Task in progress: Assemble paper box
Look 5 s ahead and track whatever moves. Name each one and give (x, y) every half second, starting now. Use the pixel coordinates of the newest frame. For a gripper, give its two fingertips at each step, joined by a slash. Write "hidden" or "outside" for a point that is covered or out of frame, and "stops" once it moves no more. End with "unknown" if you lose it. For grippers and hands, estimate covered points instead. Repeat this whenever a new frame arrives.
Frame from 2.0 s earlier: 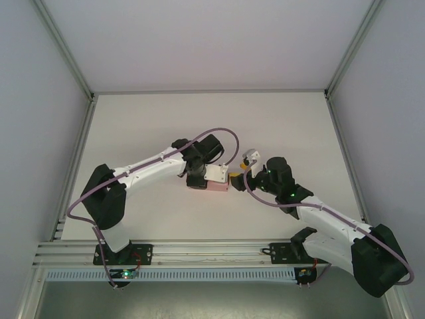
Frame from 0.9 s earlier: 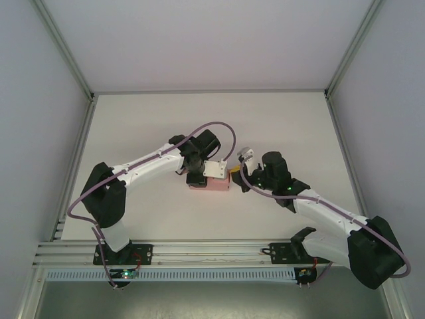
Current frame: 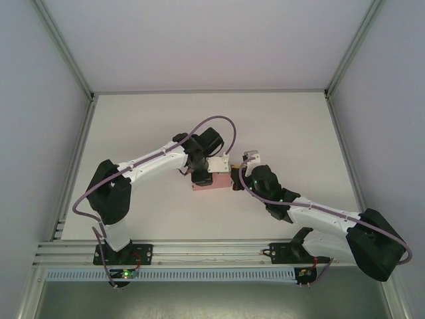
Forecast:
robot's left gripper: (208, 171)/(209, 181) (209, 168)/(211, 180) (211, 156)/(216, 179) (189, 148)/(207, 167) (181, 164)/(191, 170) (185, 167)/(193, 172) (190, 170)/(190, 170) (191, 168)/(191, 168) (191, 168)/(191, 168) (192, 173)/(192, 173) (191, 177)/(191, 177)
robot's right gripper: (231, 168)/(231, 168) (232, 168)/(232, 168) (232, 169)/(232, 169) (231, 169)/(231, 169) (230, 168)/(230, 168) (230, 168)/(230, 168) (230, 168)/(230, 168) (229, 169)/(229, 169) (229, 169)/(229, 169) (229, 173)/(229, 173) (223, 182)/(231, 178)

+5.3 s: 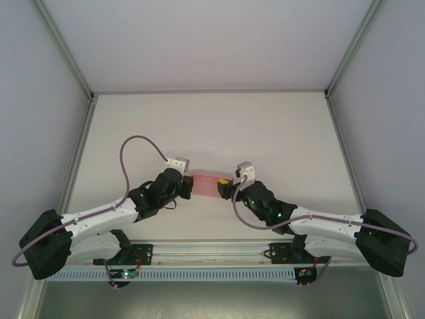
robot's left gripper: (192, 178)/(192, 178) (193, 179)/(193, 179) (194, 180)/(196, 181) (187, 188)/(199, 192) (184, 183)/(205, 186) (189, 185)/(201, 184) (196, 181)/(196, 181) (196, 181)/(196, 181) (194, 180)/(199, 180) (188, 176)/(203, 176) (170, 163)/(194, 163)
robot's right gripper: (219, 179)/(235, 172) (222, 171)/(242, 169) (227, 173)/(241, 174) (228, 174)/(239, 177) (229, 175)/(237, 177) (230, 176)/(236, 178) (231, 175)/(234, 176) (232, 176)/(235, 176) (234, 176)/(236, 176) (232, 166)/(239, 166) (223, 166)/(243, 157)

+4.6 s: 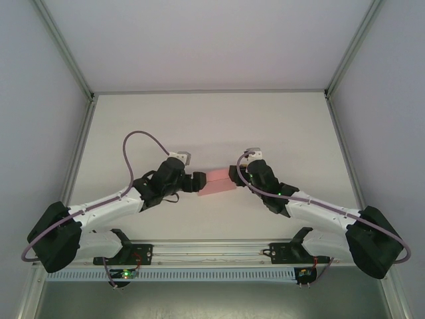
pink paper box: (216, 181) (216, 181) (216, 181) (216, 181) (216, 178) (216, 157) (214, 158) (211, 165) (210, 166) stops
robot's left gripper: (187, 174)/(205, 175) (156, 159)/(182, 156) (137, 161)/(163, 156) (136, 164)/(161, 160) (136, 167)/(162, 163) (133, 167)/(159, 163) (130, 170)/(156, 164) (130, 169)/(155, 164) (130, 166)/(156, 161) (123, 152)/(147, 145) (114, 155)/(138, 149)
robot's right gripper: (231, 166)/(239, 165) (220, 170)/(239, 155) (214, 182)/(216, 156) (215, 186)/(213, 163) (216, 183)/(215, 175) (214, 158)/(215, 149) (209, 155)/(209, 148) (208, 170)/(209, 158) (205, 183)/(210, 159) (269, 134)/(295, 134) (279, 146)/(304, 147)

